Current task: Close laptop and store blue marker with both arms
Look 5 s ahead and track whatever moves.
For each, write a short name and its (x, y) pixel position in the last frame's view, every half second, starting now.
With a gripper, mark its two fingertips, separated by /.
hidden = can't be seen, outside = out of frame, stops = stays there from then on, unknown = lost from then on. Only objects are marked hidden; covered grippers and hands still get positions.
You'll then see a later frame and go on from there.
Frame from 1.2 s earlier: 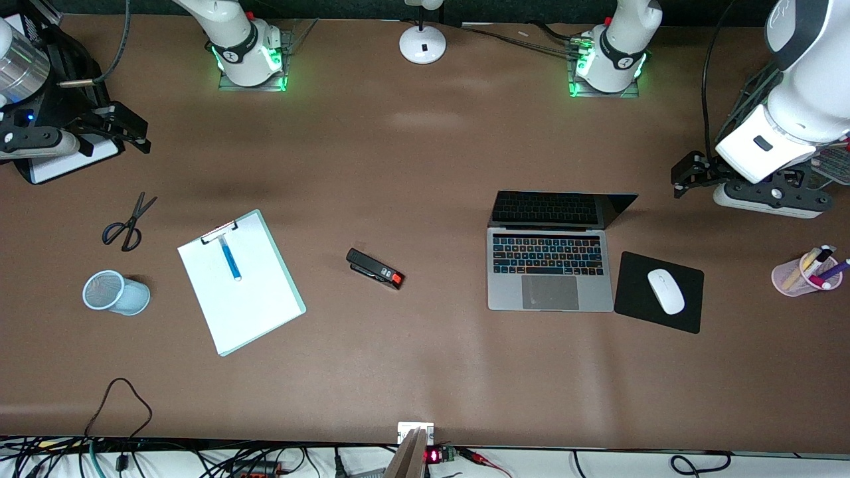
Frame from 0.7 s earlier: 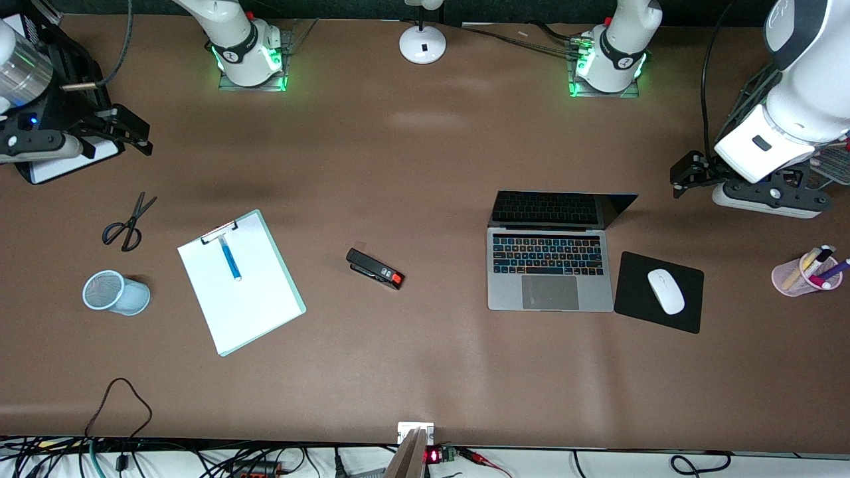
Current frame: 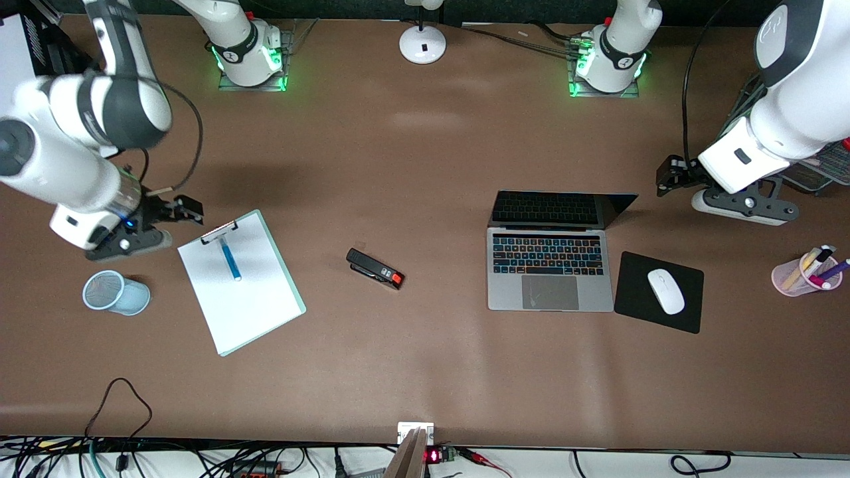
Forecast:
blue marker: (230, 258) (230, 258) (230, 258) (230, 258) (230, 258) (230, 258) (211, 262) (188, 267) (165, 273) (113, 278) (95, 282)
silver laptop: (552, 251) (552, 251) (552, 251) (552, 251) (552, 251) (552, 253) (552, 258) (551, 263) (550, 268) stops
robot's left gripper: (658, 192)/(695, 199) (650, 174)/(651, 174) (614, 148)/(615, 148) (580, 168)/(580, 168) (570, 182)/(570, 182) (561, 198)/(561, 198) (560, 205)/(561, 205) (568, 229)/(568, 229) (559, 255)/(560, 255) (556, 276)/(556, 276) (552, 292)/(553, 292)
robot's right gripper: (156, 233)/(198, 222) (191, 260)/(222, 247) (216, 271)/(237, 261) (223, 274)/(240, 265) (226, 276)/(241, 268) (229, 278)/(241, 271) (232, 277)/(238, 274) (227, 283)/(233, 280) (176, 286)/(182, 282) (114, 284)/(120, 278) (99, 289)/(104, 283)

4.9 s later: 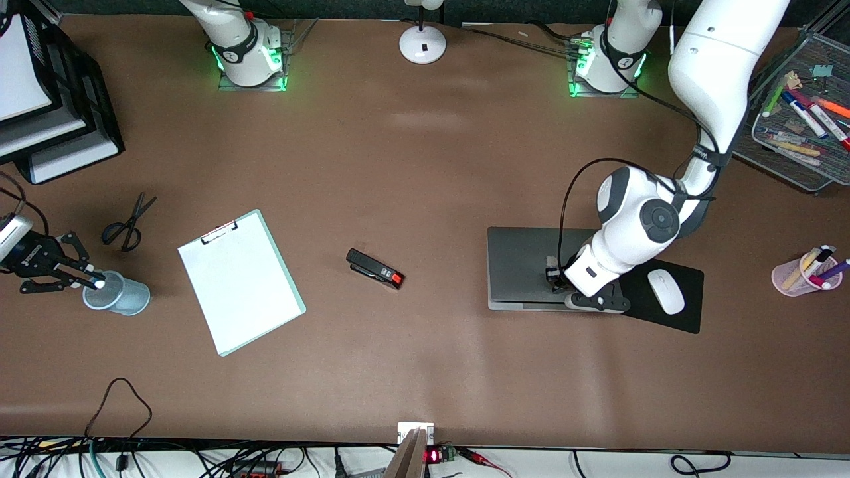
blue marker: (96, 280) (92, 293) (100, 294) (108, 292) stops
robot's left gripper: (553, 290)/(553, 290) (547, 298)/(548, 298) (548, 299)/(548, 299) (556, 293)/(556, 293) (602, 249)/(603, 249) (627, 190)/(659, 198) (650, 169)/(704, 182) (652, 198)/(703, 211) (655, 199)/(706, 211) (674, 196)/(728, 207) (684, 181)/(737, 192)
robot's right gripper: (100, 288)/(105, 281) (99, 302)/(103, 295) (100, 301)/(107, 293) (87, 313)/(111, 280) (109, 306)/(133, 277) (118, 267)/(149, 250) (128, 216)/(169, 214) (123, 189)/(166, 191) (111, 179)/(155, 181) (86, 153)/(133, 154) (72, 145)/(122, 148)

